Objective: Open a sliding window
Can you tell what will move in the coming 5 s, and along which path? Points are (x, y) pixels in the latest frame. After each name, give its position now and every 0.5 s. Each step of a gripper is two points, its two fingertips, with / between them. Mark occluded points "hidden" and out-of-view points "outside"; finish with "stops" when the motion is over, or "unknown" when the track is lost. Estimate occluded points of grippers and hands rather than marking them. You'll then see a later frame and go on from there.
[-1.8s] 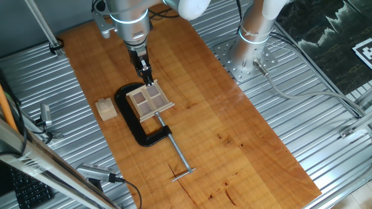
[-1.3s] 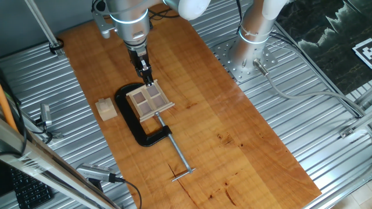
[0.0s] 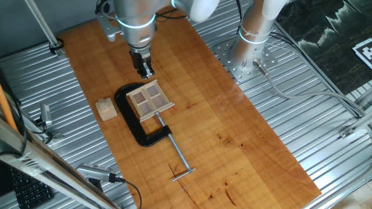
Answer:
gripper: (145, 79)/(143, 76) (144, 78)/(144, 78) (145, 79)/(145, 79) (145, 83)/(145, 83) (147, 86)/(147, 86) (149, 87)/(149, 87) (152, 88)/(152, 88) (153, 90)/(153, 90) stops

